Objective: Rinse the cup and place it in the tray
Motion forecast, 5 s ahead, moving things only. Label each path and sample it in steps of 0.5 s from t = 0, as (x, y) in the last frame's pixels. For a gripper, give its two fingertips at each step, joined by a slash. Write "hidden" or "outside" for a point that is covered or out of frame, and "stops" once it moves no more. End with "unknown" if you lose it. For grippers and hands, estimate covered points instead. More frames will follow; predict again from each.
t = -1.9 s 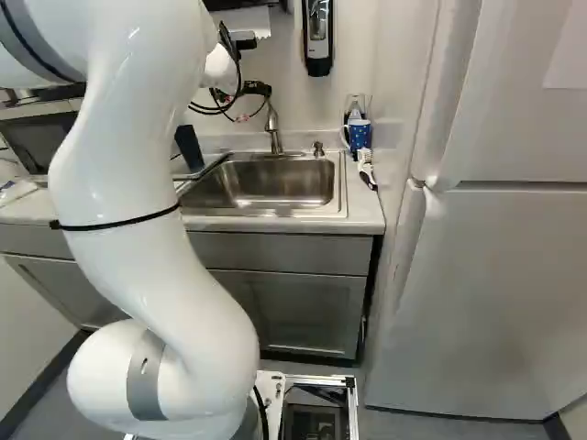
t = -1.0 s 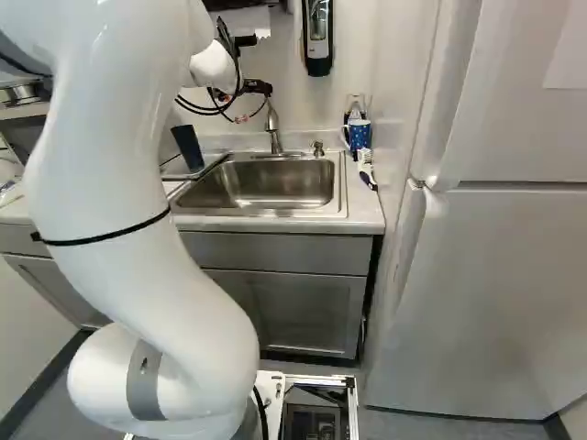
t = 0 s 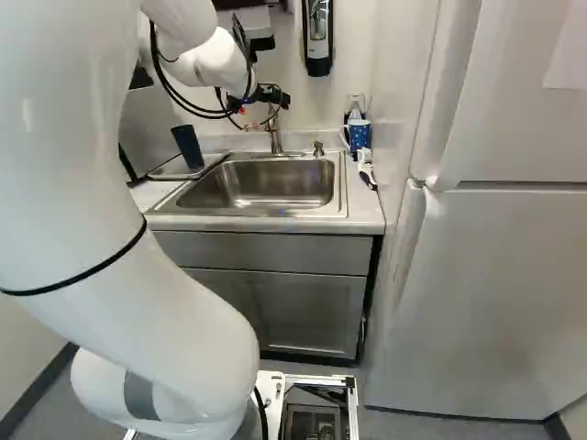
black gripper with orange fingertips: (242, 112)/(284, 107) (246, 134)/(289, 129) (249, 156)/(294, 151) (249, 166)/(294, 159) stops

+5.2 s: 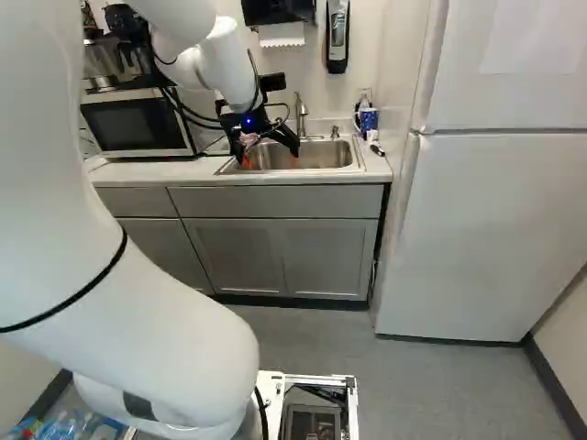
black gripper with orange fingertips: (249, 168)/(295, 161) (249, 168)/(295, 161) (249, 169)/(295, 163) (249, 170)/(295, 165) (249, 176)/(295, 170) (249, 182)/(294, 176) (248, 189)/(293, 183) (246, 198)/(292, 193) (245, 205)/(291, 201) (244, 209)/(290, 204) (243, 213)/(290, 208)

